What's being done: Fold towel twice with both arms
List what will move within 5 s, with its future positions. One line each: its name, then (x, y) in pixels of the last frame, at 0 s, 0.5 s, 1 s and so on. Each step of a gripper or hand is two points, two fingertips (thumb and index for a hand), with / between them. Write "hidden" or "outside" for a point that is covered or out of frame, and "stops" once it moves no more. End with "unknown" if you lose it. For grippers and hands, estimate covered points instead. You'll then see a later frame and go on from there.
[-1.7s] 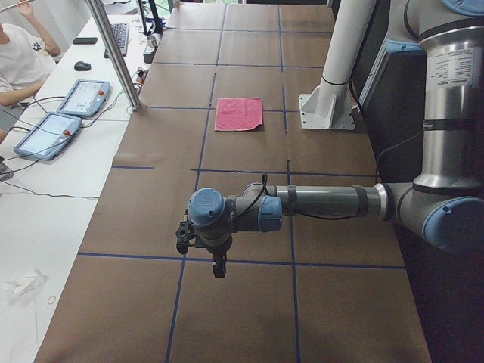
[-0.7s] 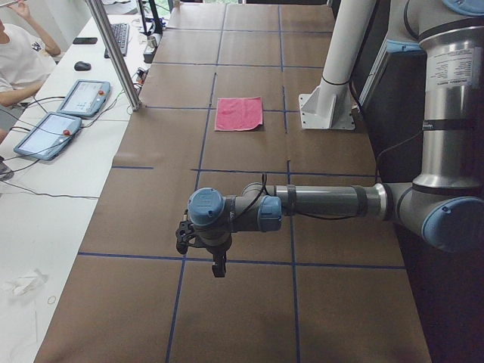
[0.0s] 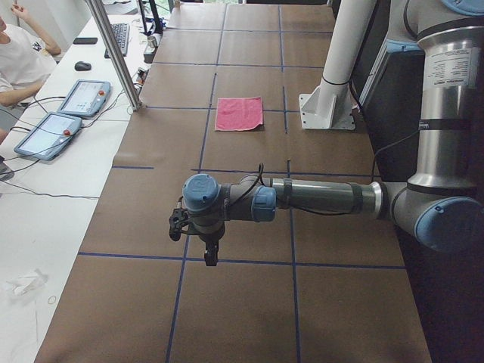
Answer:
hand on the left: (11, 10)/(14, 5) (11, 8)/(14, 4) (11, 6)/(15, 3) (11, 5)/(15, 1) (11, 5)/(13, 1) (9, 6)/(11, 2) (8, 7)/(10, 3) (9, 7)/(10, 2) (12, 6)/(13, 1) (16, 5)/(16, 1) (23, 11)/(21, 5)
robot's left gripper: (215, 260)/(218, 233) (205, 206)/(212, 184) (209, 165)/(215, 146) (228, 138)/(227, 122) (255, 125)/(250, 112) (263, 128)/(257, 117) (261, 131)/(256, 121) (260, 128)/(258, 124) stops
robot's right gripper: outside (232, 1)/outside (224, 12)/(224, 8) (222, 25)/(223, 20) (228, 41)/(229, 35) (237, 63)/(239, 56) (246, 74)/(248, 67) (250, 80)/(252, 72) (251, 85)/(254, 77) (254, 95)/(257, 87) (258, 100)/(261, 92)

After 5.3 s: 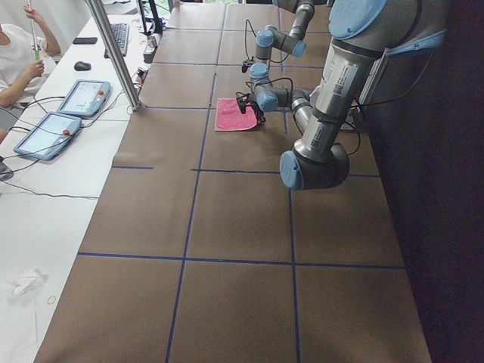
pink and grey towel: (239, 113) (239, 113) (238, 113) (236, 113) (233, 113) (229, 113) (226, 114) stops
robot's left gripper: (259, 125)/(259, 125) (259, 125)/(259, 125) (259, 124)/(259, 124) (253, 123)/(253, 123) (246, 123)/(246, 123) (234, 122)/(234, 122) (217, 129)/(216, 126) (214, 134)/(209, 120) (225, 129)/(218, 115) (237, 130)/(230, 120) (239, 131)/(234, 123)
robot's right gripper: (259, 100)/(261, 94) (260, 98)/(260, 98) (259, 97)/(259, 97) (252, 93)/(252, 93) (246, 92)/(246, 91) (232, 94)/(232, 94) (216, 93)/(217, 92) (207, 92)/(213, 87) (203, 83)/(210, 76) (204, 71)/(211, 63) (207, 63)/(213, 56)

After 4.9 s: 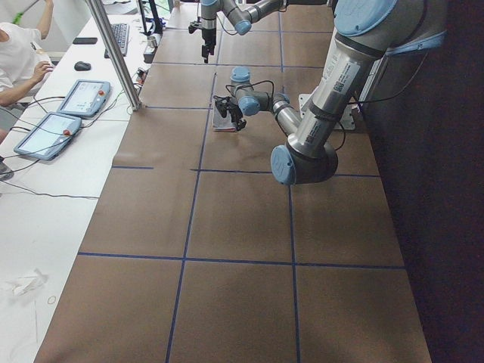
pink and grey towel: (225, 114) (225, 114) (225, 114) (225, 114) (224, 111) (223, 107) (222, 103) stops
robot's left gripper: (239, 131)/(233, 122) (238, 131)/(234, 125) (237, 132)/(234, 126) (236, 128)/(235, 128) (232, 119)/(232, 119) (227, 104)/(227, 104) (225, 90)/(225, 90) (232, 90)/(232, 90) (237, 90)/(232, 80) (245, 91)/(239, 78) (240, 105)/(237, 91)
robot's right gripper: (207, 64)/(213, 57) (208, 63)/(214, 55) (209, 63)/(214, 55) (209, 62)/(214, 55) (210, 59)/(215, 51) (221, 51)/(223, 43) (226, 45)/(227, 37) (226, 45)/(227, 36) (226, 45)/(227, 36) (227, 37)/(227, 29) (231, 17)/(230, 11)

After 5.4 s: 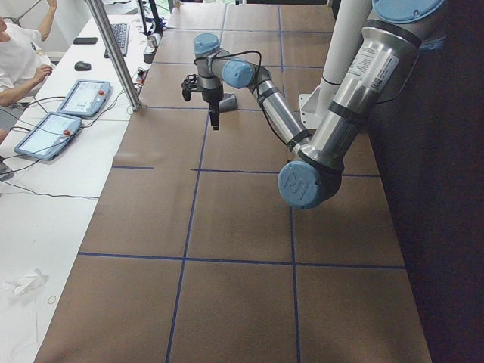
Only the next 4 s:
robot's left gripper: (217, 130)/(217, 115) (198, 192)/(202, 171) (193, 263)/(200, 236) (201, 276)/(207, 247) (213, 267)/(217, 239) (216, 270)/(220, 242) (221, 276)/(224, 247) stops

